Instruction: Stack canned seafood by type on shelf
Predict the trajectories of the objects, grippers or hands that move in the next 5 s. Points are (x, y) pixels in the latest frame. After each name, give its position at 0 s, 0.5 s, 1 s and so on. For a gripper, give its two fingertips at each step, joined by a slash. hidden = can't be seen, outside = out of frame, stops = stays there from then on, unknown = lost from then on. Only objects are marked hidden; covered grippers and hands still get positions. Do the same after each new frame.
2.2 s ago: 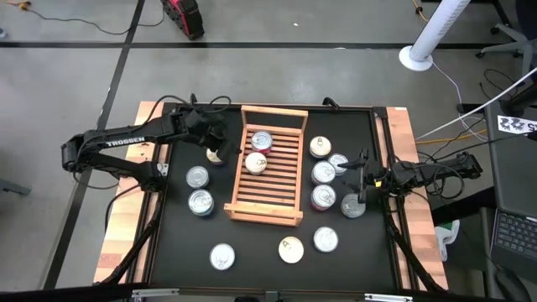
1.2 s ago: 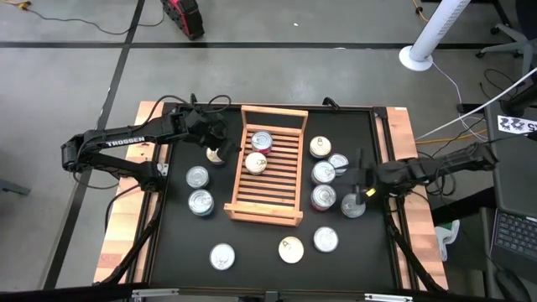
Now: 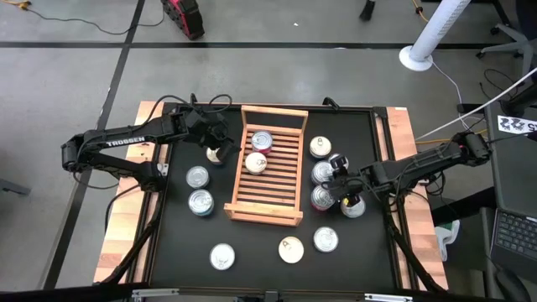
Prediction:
teal can with silver lid: (323, 173) (323, 170) (318, 163) (301, 149) (291, 145) stops
right gripper: (320, 164)/(325, 185) (320, 160)/(325, 182) (315, 153)/(319, 175) (301, 138)/(303, 161) (292, 134)/(292, 157) (291, 134)/(290, 157) (294, 138)/(293, 162) (305, 157)/(309, 181) (317, 176)/(325, 201) (321, 185)/(331, 210) (318, 186)/(330, 210)

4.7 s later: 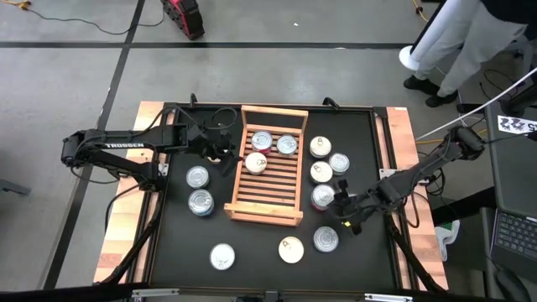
pale can with silver lid: (323, 196) (323, 196) (322, 195) (321, 194) (316, 189) (307, 168) (296, 147) (289, 142) stops
right gripper: (320, 186)/(331, 211) (317, 186)/(329, 209) (317, 185)/(327, 206) (316, 185)/(326, 205) (312, 179)/(321, 200) (305, 158)/(310, 180) (296, 137)/(298, 159) (290, 131)/(290, 154) (289, 133)/(289, 155) (289, 131)/(289, 157) (292, 136)/(293, 164)

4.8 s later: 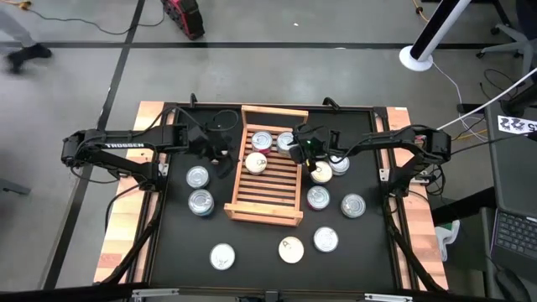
can with gold pull-tab lid: (216, 154) (218, 157) (220, 159) (221, 160) (222, 160) (223, 160) (228, 161) (234, 161) (241, 160) (248, 160) (255, 159)
left gripper: (222, 146)/(214, 165) (223, 148)/(216, 168) (224, 150)/(218, 170) (225, 151)/(220, 171) (226, 151)/(221, 171) (228, 151)/(223, 171) (232, 151)/(228, 171) (237, 151)/(233, 171) (244, 150)/(240, 170) (252, 150)/(247, 170) (258, 149)/(253, 169)
right gripper: (289, 130)/(289, 159) (296, 144)/(298, 172) (302, 158)/(306, 185) (307, 171)/(313, 198) (310, 179)/(318, 206) (311, 180)/(320, 207) stops

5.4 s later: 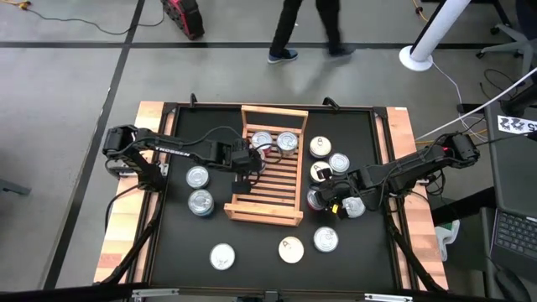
pink can with silver lid: (318, 199) (318, 199) (318, 199) (318, 199) (318, 199) (318, 198) (316, 196) (315, 196) (312, 197) (311, 195) (310, 189)
right gripper: (312, 185)/(320, 210) (312, 185)/(320, 210) (312, 185)/(320, 210) (312, 185)/(321, 210) (312, 185)/(321, 210) (313, 187)/(322, 209) (311, 186)/(321, 207) (310, 186)/(319, 206) (307, 187)/(316, 208) (306, 185)/(315, 206) (306, 179)/(314, 200)

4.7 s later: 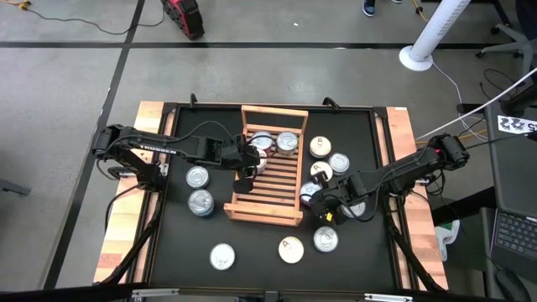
pink can with silver lid: (311, 195) (309, 185) (309, 180) (309, 179) (313, 186) (318, 195) (323, 208) (328, 221) stops
left gripper: (258, 144)/(253, 174) (260, 144)/(255, 173) (268, 147)/(262, 175) (277, 150)/(271, 179) stops
right gripper: (306, 185)/(315, 206) (306, 175)/(313, 196) (305, 170)/(312, 191) (305, 169)/(312, 190) (307, 173)/(314, 194) (310, 178)/(317, 198) (311, 180)/(319, 200) (313, 182)/(321, 202) stops

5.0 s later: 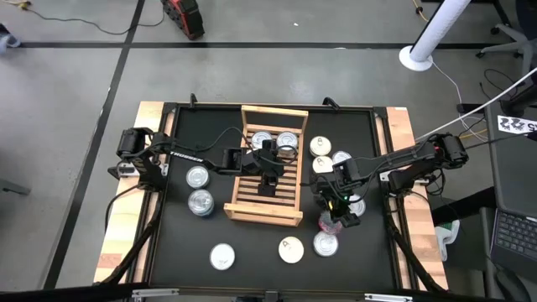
pink can with silver lid: (331, 222) (332, 220) (333, 217) (333, 216) (331, 211) (327, 204) (321, 206) (320, 210) (321, 215) (324, 222) (325, 223)
right gripper: (315, 184)/(322, 204) (316, 187)/(325, 208) (321, 195)/(331, 216) (326, 206)/(338, 226) (324, 202)/(337, 221) (321, 195)/(333, 214) (317, 195)/(326, 215) (315, 186)/(322, 207) (314, 179)/(319, 200) stops

